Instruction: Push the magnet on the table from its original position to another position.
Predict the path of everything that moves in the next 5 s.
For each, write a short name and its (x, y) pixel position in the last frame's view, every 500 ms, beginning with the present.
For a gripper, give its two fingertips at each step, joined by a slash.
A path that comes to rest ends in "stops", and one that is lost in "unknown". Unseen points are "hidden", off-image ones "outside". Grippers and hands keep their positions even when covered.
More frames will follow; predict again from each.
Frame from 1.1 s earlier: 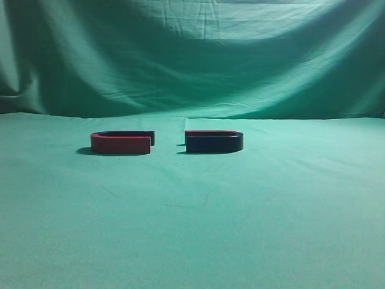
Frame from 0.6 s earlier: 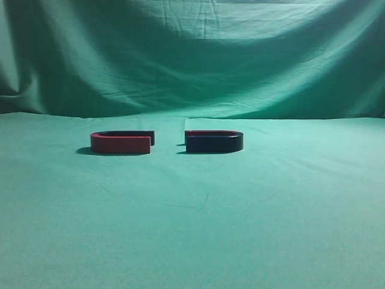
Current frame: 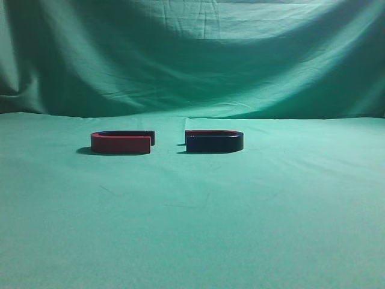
red and dark blue horseshoe magnet: (214, 141) (214, 141) (214, 141) (214, 141) (214, 141) (213, 141) (200, 140) (182, 141) stops
robot's right gripper: outside outside outside (316, 40)/(316, 40) (266, 122)/(266, 122) (257, 137)/(257, 137) (236, 137)/(236, 137) (220, 134)/(220, 134) (227, 42)/(227, 42) outside outside

